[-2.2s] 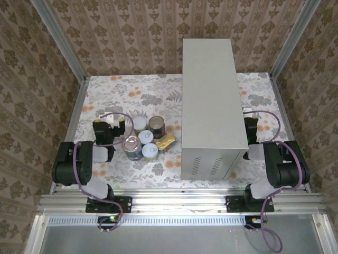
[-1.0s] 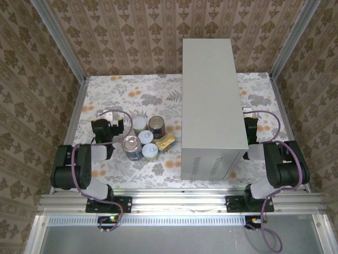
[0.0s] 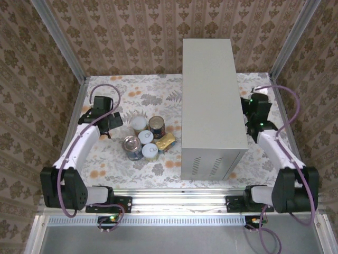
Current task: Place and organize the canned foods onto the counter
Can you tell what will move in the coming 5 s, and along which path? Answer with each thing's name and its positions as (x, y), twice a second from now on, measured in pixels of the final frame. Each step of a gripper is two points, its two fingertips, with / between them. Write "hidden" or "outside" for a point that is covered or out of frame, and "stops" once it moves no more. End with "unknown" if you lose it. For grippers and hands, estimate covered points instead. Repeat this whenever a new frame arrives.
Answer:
large blue soup can: (133, 148) (133, 148) (133, 148) (133, 148) (133, 148) (133, 148) (129, 145) (131, 129) (138, 113) (145, 115) (144, 116)
robot's left gripper: (96, 127)/(115, 120) (112, 142)/(132, 138) (119, 146)/(139, 143) (120, 148)/(140, 146) (121, 151)/(140, 148) (122, 148)/(140, 147) (120, 147)/(136, 147) (115, 127)/(133, 129) (125, 110)/(141, 115) (133, 115)/(145, 123) (132, 116)/(144, 125)
robot's right gripper: (241, 98)/(261, 103) (255, 91)/(279, 98) (224, 100)/(248, 91) (198, 118)/(215, 99) (185, 131)/(199, 110) (184, 132)/(197, 111) (183, 132)/(196, 111) (181, 134)/(193, 112) (170, 140)/(178, 114) (149, 134)/(157, 109) (142, 132)/(150, 108)

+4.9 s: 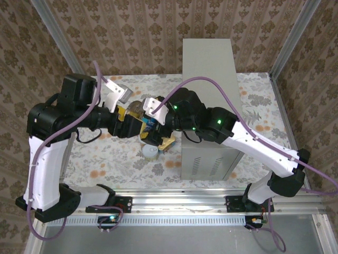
large blue soup can: (144, 116) (151, 107) (172, 90) (206, 71) (214, 66) (213, 67) (214, 65) (213, 54) (216, 50) (219, 46) (217, 46)
robot's left gripper: (132, 116)/(144, 125) (133, 113)/(145, 123) (135, 110)/(148, 125) (143, 111)/(153, 126) (147, 110)/(156, 125) (149, 107)/(158, 123) (147, 101)/(158, 116) (143, 95)/(159, 107) (144, 97)/(160, 109) (143, 97)/(159, 109) (144, 109)/(161, 116)
robot's right gripper: (142, 133)/(150, 108) (143, 129)/(150, 108) (170, 97)/(186, 85) (199, 77)/(216, 71) (200, 71)/(218, 64) (205, 66)/(227, 56) (208, 61)/(227, 53) (209, 46)/(226, 40) (213, 38)/(233, 34) (210, 41)/(233, 36) (206, 54)/(231, 44)

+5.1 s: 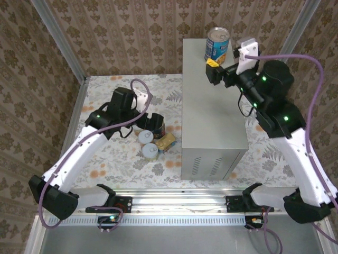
dark navy and red tomato can: (157, 128) (157, 128) (157, 128) (157, 128) (157, 128) (156, 128) (153, 125) (149, 121) (144, 120) (141, 119) (142, 111)
robot's left gripper: (143, 113)/(161, 119) (145, 121)/(163, 125) (145, 124)/(162, 127) (147, 121)/(164, 124) (150, 118)/(165, 122) (151, 120)/(163, 123) (149, 118)/(161, 122) (143, 111)/(156, 116) (137, 109)/(151, 113) (134, 109)/(148, 113) (134, 99)/(148, 105)
robot's right gripper: (210, 59)/(237, 48) (191, 103)/(209, 84) (176, 119)/(191, 99) (174, 124)/(189, 103) (176, 123)/(192, 102) (181, 117)/(199, 97) (191, 90)/(213, 78) (187, 73)/(209, 65) (182, 63)/(202, 58) (183, 56)/(204, 53) (184, 64)/(203, 59)

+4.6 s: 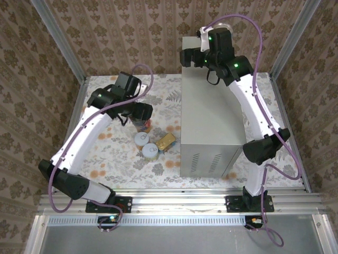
dark navy and red tomato can: (140, 119) (143, 110) (148, 110) (154, 110) (154, 110) (154, 110) (156, 109) (161, 105) (165, 101) (167, 99) (168, 99)
robot's left gripper: (134, 108)/(148, 112) (135, 98)/(149, 103) (143, 91)/(155, 100) (145, 95)/(156, 104) (146, 96)/(157, 104) (145, 96)/(157, 104) (143, 92)/(158, 102) (137, 92)/(152, 106) (148, 88)/(161, 100) (157, 85)/(168, 97) (163, 89)/(172, 98)
robot's right gripper: (184, 54)/(205, 51) (186, 70)/(205, 62) (189, 104)/(200, 81) (164, 132)/(168, 104) (153, 125)/(161, 100) (148, 119)/(156, 96) (149, 114)/(156, 97) (157, 110)/(166, 98) (163, 107)/(172, 94) stops

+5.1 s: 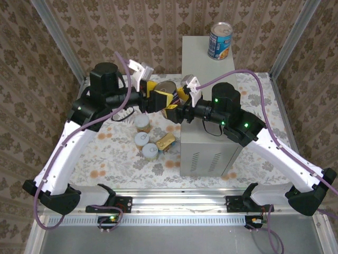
dark navy and red tomato can: (168, 99) (171, 90) (179, 79) (188, 68) (193, 63) (193, 63) (194, 63) (196, 59) (198, 51) (198, 46) (197, 45)
robot's left gripper: (163, 89)/(171, 97) (164, 75)/(175, 82) (182, 46)/(194, 53) (185, 51)/(198, 57) (188, 52)/(201, 60) (182, 55)/(197, 67) (184, 64)/(195, 74) (187, 63)/(197, 71) (188, 59)/(199, 67) (187, 54)/(197, 61) (186, 53)/(198, 61)
robot's right gripper: (164, 106)/(174, 93) (174, 100)/(191, 82) (215, 106)/(239, 94) (218, 113)/(242, 103) (214, 113)/(237, 104) (209, 111)/(233, 102) (209, 111)/(233, 102) stops

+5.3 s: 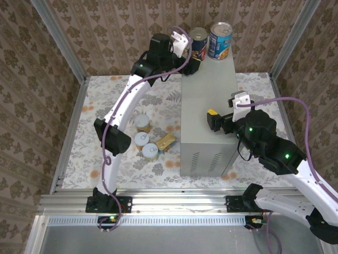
orange and green can with white plastic lid: (143, 124) (143, 124) (143, 124) (143, 124) (143, 124) (142, 124) (142, 121) (142, 108) (144, 98) (147, 99) (149, 101)
robot's left gripper: (184, 52)/(198, 62) (173, 58)/(190, 68) (139, 86)/(158, 92) (131, 111)/(149, 112) (133, 122)/(150, 122) (135, 122)/(150, 121) (135, 120)/(148, 121) (132, 94)/(145, 96) (134, 94)/(143, 97) (137, 95)/(144, 100) (141, 96)/(146, 102)
robot's right gripper: (211, 110)/(236, 101) (209, 108)/(233, 100) (188, 105)/(210, 89) (161, 126)/(178, 105) (157, 142)/(171, 119) (159, 145)/(172, 122) (160, 142)/(174, 120) (161, 128)/(176, 106) (153, 130)/(164, 104) (149, 118)/(163, 93) (144, 115)/(157, 91)

